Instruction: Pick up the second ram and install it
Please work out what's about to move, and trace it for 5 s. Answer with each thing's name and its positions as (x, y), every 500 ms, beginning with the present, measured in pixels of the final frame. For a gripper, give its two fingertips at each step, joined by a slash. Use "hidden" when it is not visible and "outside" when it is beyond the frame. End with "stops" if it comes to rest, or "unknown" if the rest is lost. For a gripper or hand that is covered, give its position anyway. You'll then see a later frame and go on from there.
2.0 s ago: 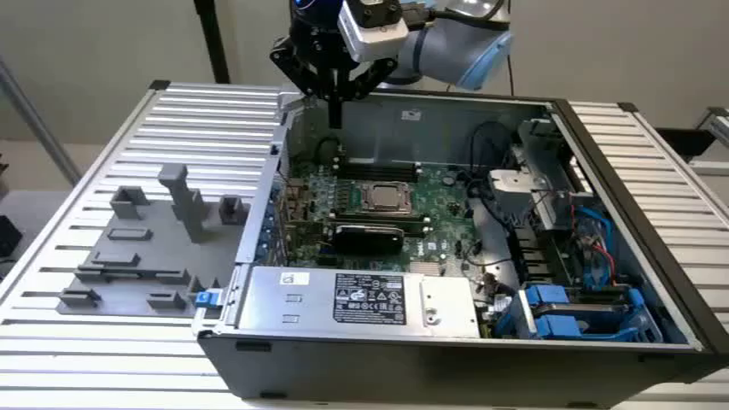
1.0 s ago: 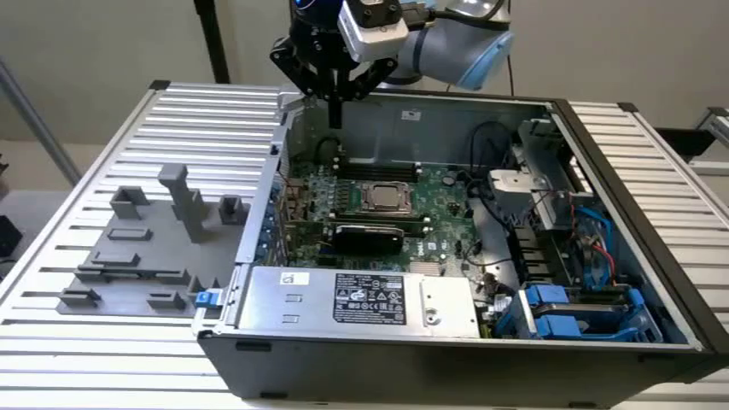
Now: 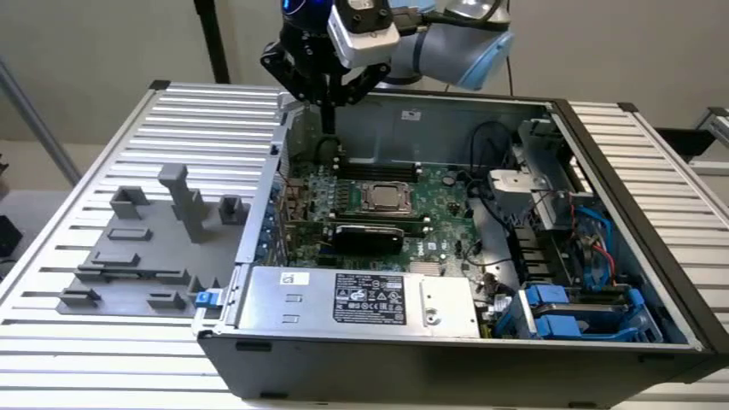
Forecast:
gripper: (331, 130)/(331, 130) (314, 136)/(314, 136) (293, 141)/(293, 141) (272, 143)/(272, 143) (251, 143)/(251, 143) (230, 144)/(230, 144) (209, 144)/(209, 144) (188, 145)/(188, 145) (167, 148)/(167, 148) (148, 151)/(148, 151) (129, 155)/(129, 155)

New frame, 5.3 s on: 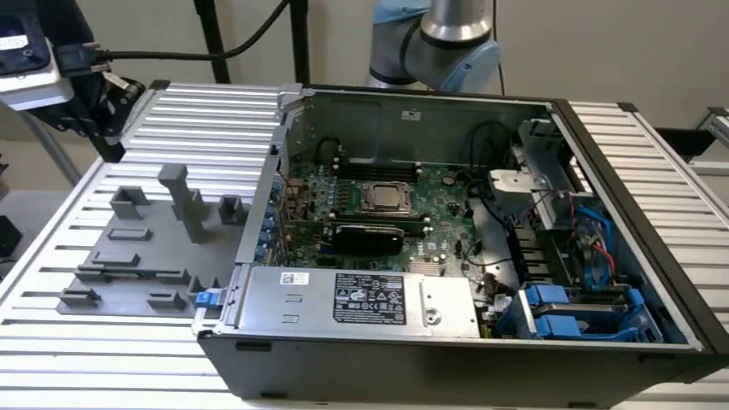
gripper: (118, 159)/(118, 159) (100, 164)/(100, 164) (98, 166)/(98, 166) (98, 166)/(98, 166) (98, 166)/(98, 166) (98, 167)/(98, 167) (99, 170)/(99, 170) (100, 173)/(100, 173) (101, 175)/(101, 175) stops

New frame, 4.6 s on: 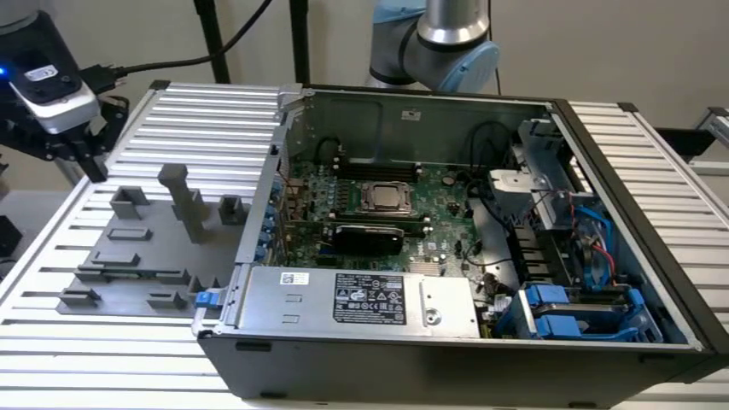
gripper: (103, 178)/(103, 178) (103, 181)/(103, 181) (104, 183)/(104, 183) (105, 186)/(105, 186) (106, 188)/(106, 188) (107, 191)/(107, 191) (108, 193)/(108, 193) (108, 196)/(108, 196) (109, 198)/(109, 198) stops

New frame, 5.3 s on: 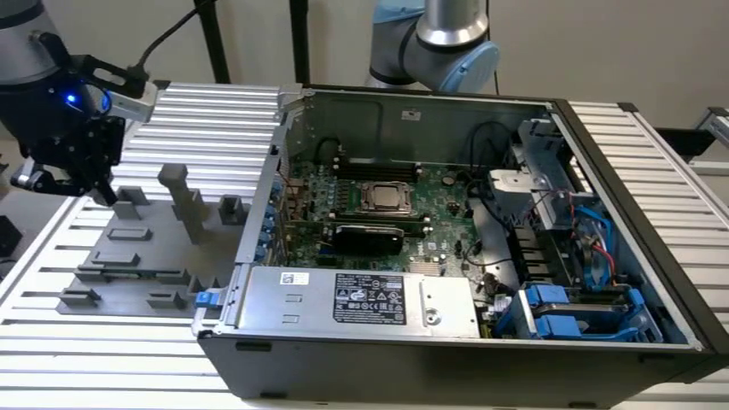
gripper: (109, 203)/(109, 203) (110, 205)/(110, 205) (110, 208)/(110, 208) (111, 214)/(111, 214) (114, 219)/(114, 219) (117, 224)/(117, 224) (120, 231)/(120, 231) (120, 236)/(120, 236) (120, 239)/(120, 239) (120, 246)/(120, 246) (126, 233)/(113, 258)

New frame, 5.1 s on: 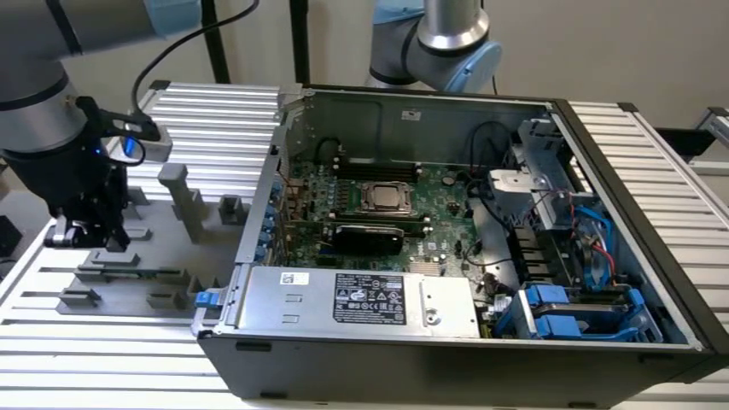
gripper: (131, 215)/(102, 271) (131, 216)/(103, 272) (133, 220)/(105, 275) (136, 224)/(108, 279) (137, 228)/(111, 283) (139, 232)/(113, 287) (141, 235)/(116, 290) (141, 235)/(117, 291) stops

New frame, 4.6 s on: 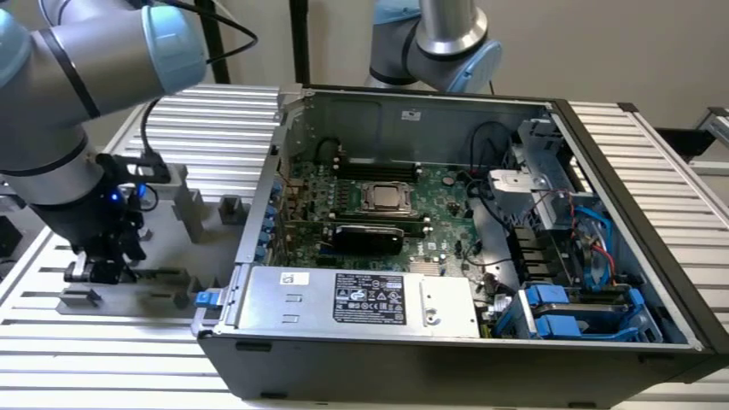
gripper: (143, 239)/(119, 295) (144, 240)/(120, 296) (144, 240)/(121, 296) (145, 240)/(122, 296) (137, 271)/(137, 271) (137, 271)/(137, 271) (137, 271)/(137, 271) (137, 270)/(137, 270) (136, 268)/(136, 268) stops

